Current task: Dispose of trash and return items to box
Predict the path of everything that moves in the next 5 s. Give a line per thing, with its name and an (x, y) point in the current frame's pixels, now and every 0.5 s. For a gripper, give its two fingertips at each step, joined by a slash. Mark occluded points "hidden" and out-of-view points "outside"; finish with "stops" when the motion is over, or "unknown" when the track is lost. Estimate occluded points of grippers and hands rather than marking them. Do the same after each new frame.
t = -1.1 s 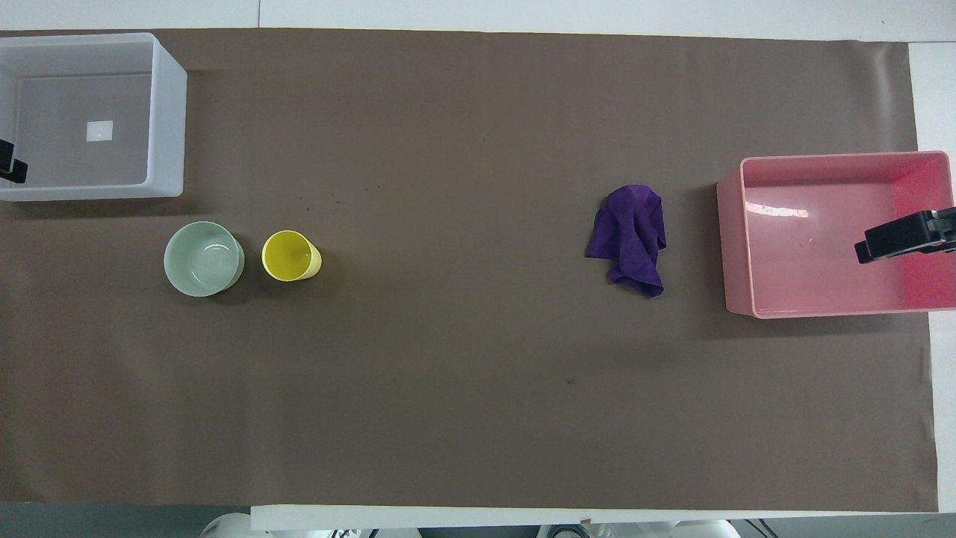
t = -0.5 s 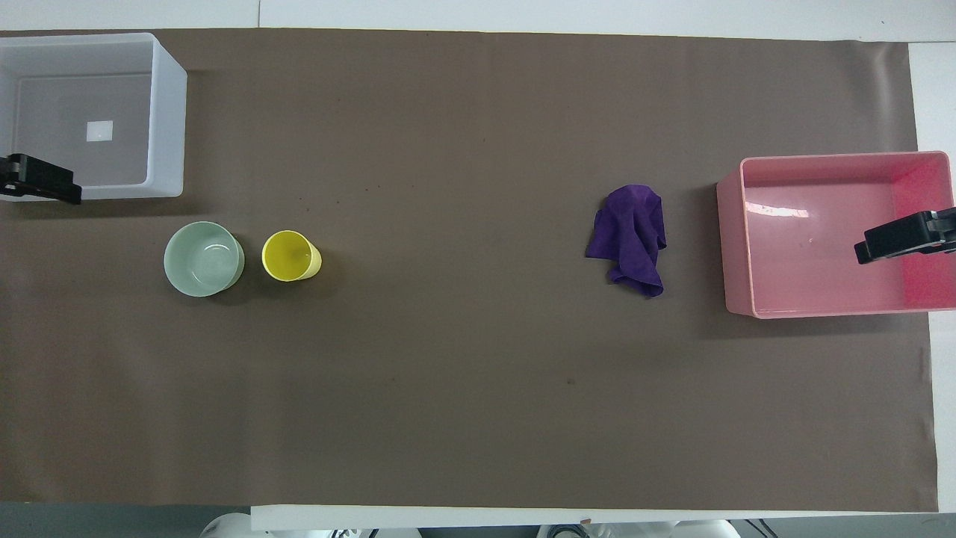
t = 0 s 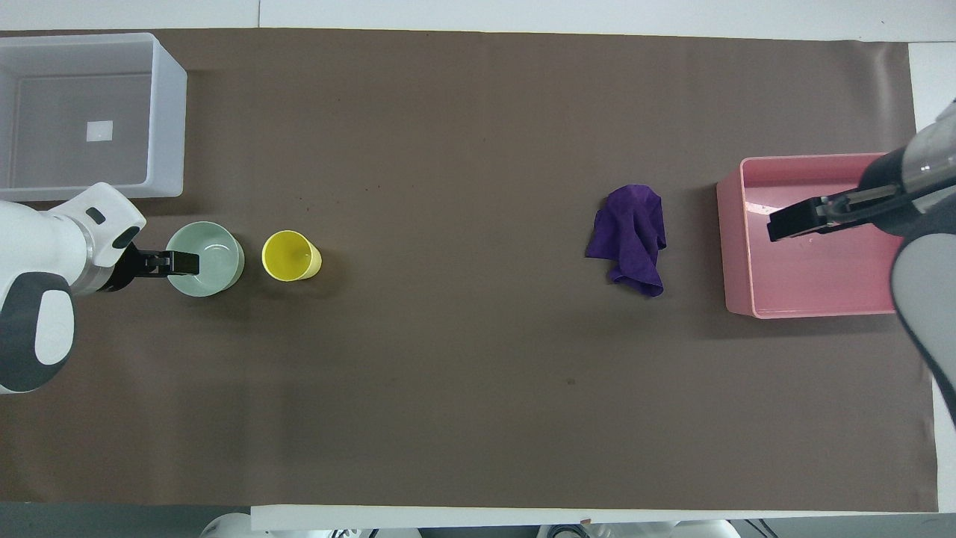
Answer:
pale green bowl: (203, 259) (204, 259) (197, 250) (136, 203) (81, 131) (104, 102) stops
purple cloth: (629, 238) (629, 238) (629, 238) (633, 236) (667, 229) (760, 219) (850, 226) (819, 252) (804, 256) stops
robot's left gripper: (191, 266)/(133, 268) (209, 256)/(157, 260) (194, 248)/(182, 250) (99, 231)/(96, 232) (44, 141)/(43, 142) (89, 121)/(88, 122) (84, 115)/(72, 122) (85, 99)/(39, 123) (111, 123)/(46, 140) (266, 239)/(208, 248) (275, 261)/(236, 270)
robot's right gripper: (849, 219)/(775, 232) (710, 204)/(651, 218) (669, 222)/(620, 235) (645, 234)/(630, 238) (662, 230)/(657, 232) (802, 204)/(796, 205) (864, 223)/(859, 224) (839, 246)/(827, 248) (860, 223)/(804, 232) (812, 213)/(747, 218) (869, 233)/(794, 238)

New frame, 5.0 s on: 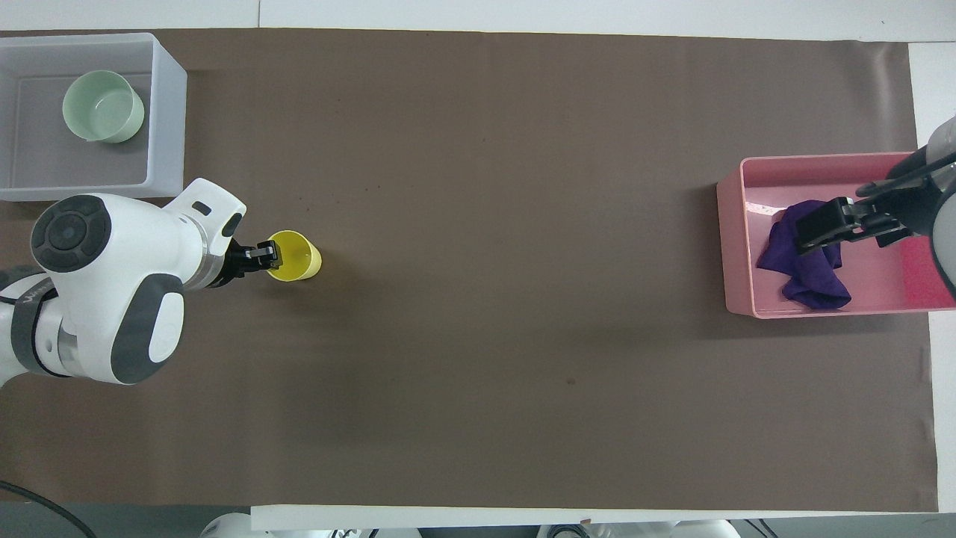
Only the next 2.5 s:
yellow cup: (291, 256) (293, 253) (169, 182) (46, 117) (68, 93) (81, 95)
robot's left gripper: (274, 261)/(239, 269) (268, 257)/(266, 257) (119, 167)/(116, 168) outside (41, 102)/(39, 103) (75, 78)/(41, 96)
robot's right gripper: (873, 236)/(797, 243) (929, 263)/(851, 276) stops

